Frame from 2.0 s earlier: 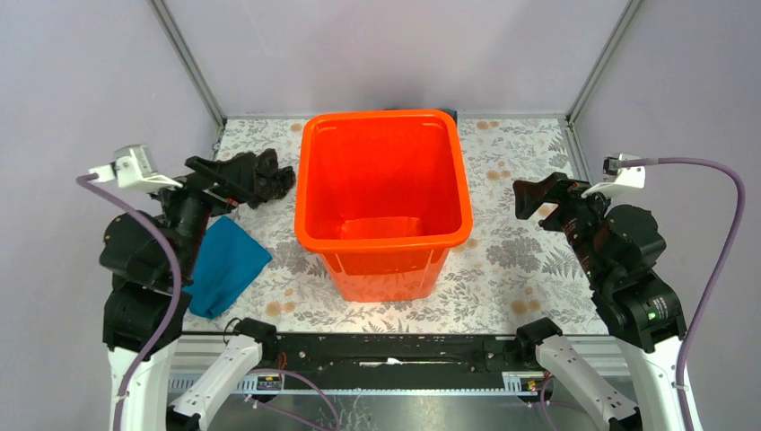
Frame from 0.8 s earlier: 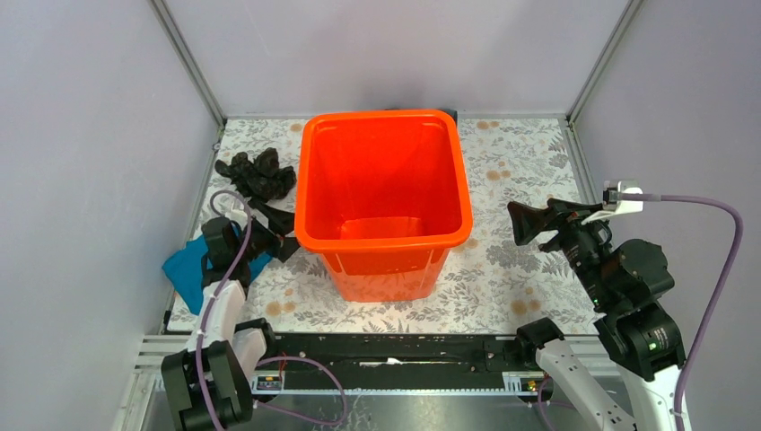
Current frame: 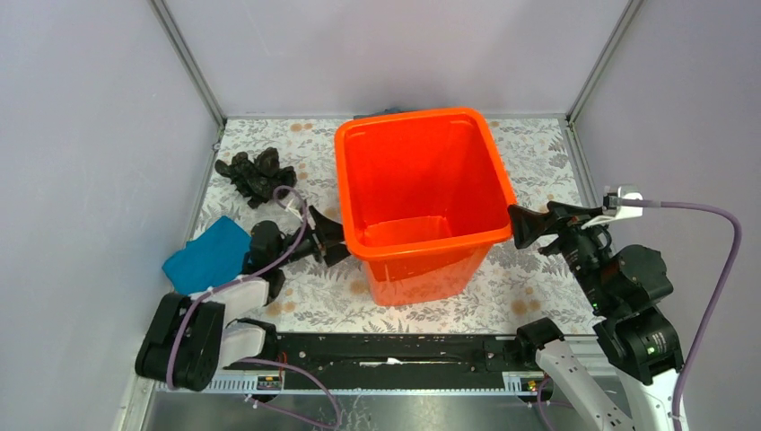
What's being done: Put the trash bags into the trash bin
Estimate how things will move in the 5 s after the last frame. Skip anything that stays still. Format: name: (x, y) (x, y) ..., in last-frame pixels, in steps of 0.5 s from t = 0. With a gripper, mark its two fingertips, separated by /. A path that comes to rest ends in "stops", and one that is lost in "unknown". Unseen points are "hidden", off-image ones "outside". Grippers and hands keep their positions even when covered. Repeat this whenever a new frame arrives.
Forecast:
orange trash bin: (423, 200) (486, 194) (552, 184) (553, 183) (553, 183) (553, 183) (553, 183) (553, 183) (553, 183) (559, 182) (565, 180)
robot's left gripper: (357, 248)/(358, 231) (414, 243)/(415, 225) (464, 231)/(471, 216) (357, 195)/(383, 188) (257, 218)/(274, 190) (255, 197)/(260, 178) (279, 195)/(279, 195) (285, 222)/(297, 201) (273, 210)/(282, 181) (269, 202)/(277, 179) (278, 188)/(278, 188)
robot's right gripper: (511, 203)/(548, 200) (557, 205)/(599, 197) (541, 211)/(582, 199) (527, 212)/(567, 197) (512, 211)/(549, 195) (478, 217)/(506, 192) (408, 226)/(423, 202) (364, 251)/(394, 228) (423, 243)/(449, 224) (446, 238)/(475, 223) (433, 247)/(464, 231)

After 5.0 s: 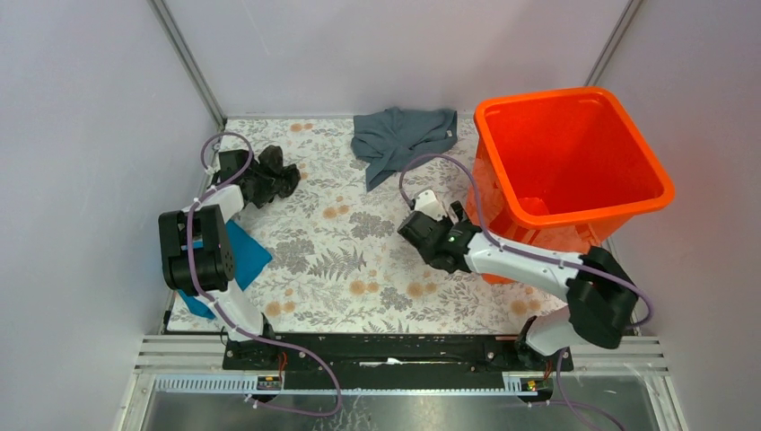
black trash bag: (266, 176) (316, 216) (340, 252) (343, 258) (354, 246) (359, 240) (353, 248) (360, 237) (363, 222) (341, 200) (349, 207)
robot's left gripper: (276, 189)/(276, 188) (325, 225)/(325, 225) (346, 272)/(346, 272) (348, 280)/(348, 280) (346, 282)/(346, 282) (340, 279)/(348, 271) (335, 230)/(351, 228) (370, 236)/(380, 241) (375, 219)/(376, 219) (345, 190)/(345, 190) (346, 191)/(346, 191)
robot's right gripper: (437, 244)/(468, 229) (396, 261)/(426, 245) (368, 261)/(393, 250) (347, 243)/(366, 235) (385, 195)/(386, 194) (395, 189)/(395, 189) (372, 211)/(372, 211) (371, 188)/(371, 188) (368, 191)/(371, 189) (381, 243)/(410, 225) (351, 281)/(376, 270)

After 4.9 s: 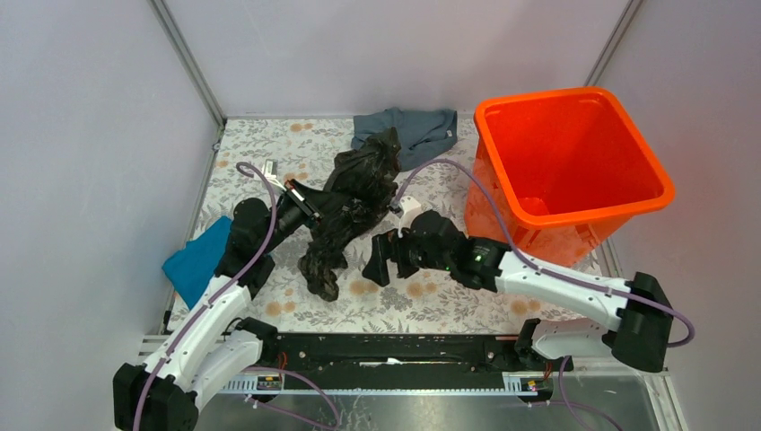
black trash bag: (350, 208) (346, 204) (347, 200) (337, 226) (331, 239) (333, 238) (341, 244) (343, 240) (323, 238) (314, 251) (318, 250)
robot's left gripper: (347, 193)/(347, 193) (345, 186)/(345, 186) (333, 180)/(333, 180) (299, 219)/(310, 196) (315, 246)/(339, 234) (321, 272)/(347, 260) (338, 273)/(346, 270) (301, 217)/(301, 217) (231, 214)/(231, 214) (251, 224)/(251, 224) (264, 219)/(264, 219)
robot's right gripper: (363, 273)/(389, 259) (326, 298)/(351, 285) (365, 268)/(391, 256) (383, 272)/(411, 253) (354, 281)/(376, 262) (357, 260)/(359, 258) (375, 247)/(375, 247) (414, 250)/(414, 250) (414, 263)/(415, 262) (428, 244)/(461, 233) (406, 241)/(434, 228)

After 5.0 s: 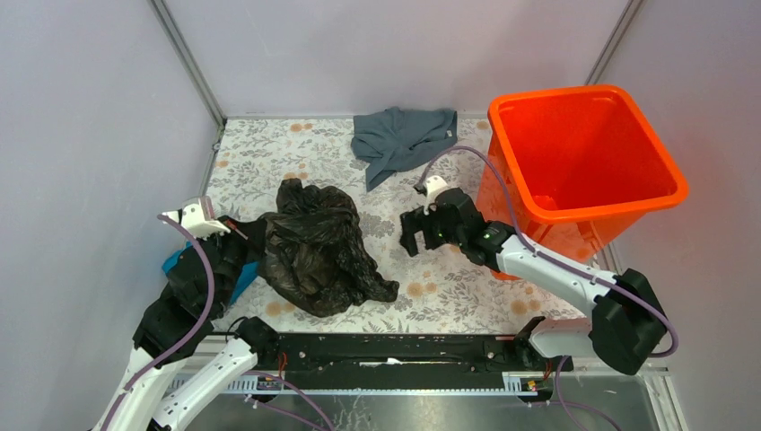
black trash bag: (317, 250) (324, 246) (337, 237) (364, 225) (382, 222) (380, 223) (378, 224) (369, 225) (348, 152) (343, 119) (352, 199)
robot's left gripper: (265, 219)/(265, 219) (282, 214)/(282, 214) (299, 193)/(299, 193) (341, 150)/(348, 148) (293, 183)/(315, 176) (329, 209)/(329, 199) (330, 231)/(334, 223) (329, 248)/(331, 245) (297, 144)/(297, 144) (206, 94)/(206, 94) (281, 196)/(281, 196)
robot's right gripper: (401, 241)/(428, 226) (343, 223)/(351, 197) (346, 214)/(347, 212) (422, 189)/(422, 189) (441, 198)/(441, 198) (433, 200)/(433, 200) (432, 201)/(432, 201) (430, 202)/(430, 202) (395, 147)/(395, 147) (435, 94)/(435, 94) (403, 202)/(403, 202)

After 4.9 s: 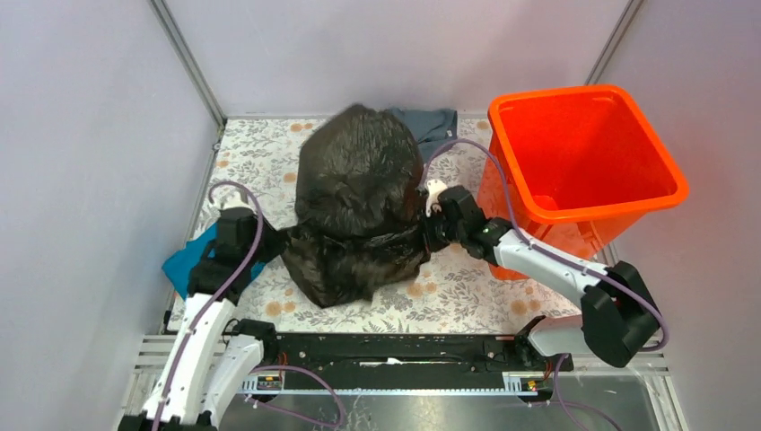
black trash bag: (356, 208) (336, 160) (331, 142) (347, 187) (351, 218) (344, 217) (336, 224) (340, 223) (342, 207) (343, 190) (342, 192)
robot's left gripper: (286, 236)/(286, 236) (234, 92)/(234, 92) (271, 219)/(271, 219) (261, 148)/(261, 148) (266, 165)/(266, 165) (266, 187)/(266, 187) (282, 197)/(282, 197) (302, 198)/(302, 198) (301, 151)/(301, 151) (296, 118)/(296, 118) (290, 108)/(290, 108)
robot's right gripper: (414, 240)/(414, 240) (441, 99)/(441, 99) (405, 225)/(405, 225) (427, 139)/(428, 139) (396, 154)/(399, 152) (413, 181)/(421, 177) (381, 254)/(407, 229) (346, 289)/(366, 256) (297, 245)/(326, 214) (313, 238)/(346, 214) (327, 216)/(327, 216)

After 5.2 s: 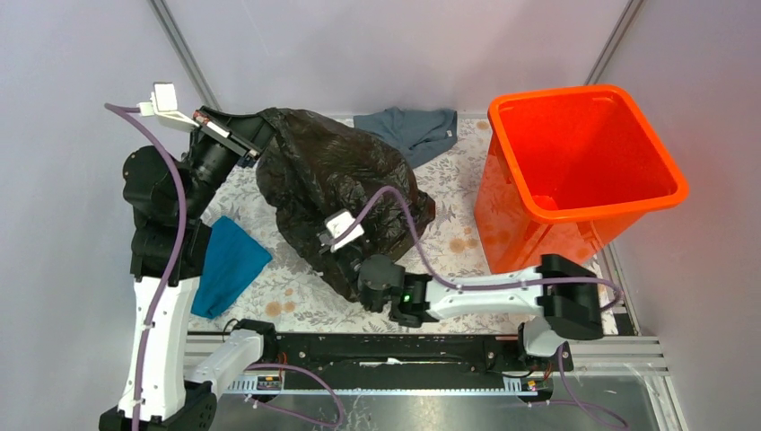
orange trash bin: (575, 177) (575, 177) (575, 177) (575, 177) (575, 177) (575, 177) (575, 177) (580, 176) (541, 176) (444, 179) (426, 186)
black trash bag: (341, 194) (353, 189) (355, 181) (458, 121) (580, 105) (629, 128) (648, 131) (645, 133) (614, 124) (506, 109) (463, 113)
robot's left gripper: (282, 111)/(282, 111) (302, 171)/(302, 171) (306, 206)/(321, 208) (269, 188)/(298, 199) (312, 148)/(327, 151) (431, 173)/(452, 175) (483, 153)/(498, 146) (512, 158)/(520, 151) (478, 162)/(486, 154) (380, 171)/(387, 162) (357, 189)/(363, 181)
robot's right gripper: (329, 214)/(329, 214) (356, 150)/(356, 150) (365, 123)/(365, 123) outside outside outside outside outside outside outside (492, 1)/(492, 1)

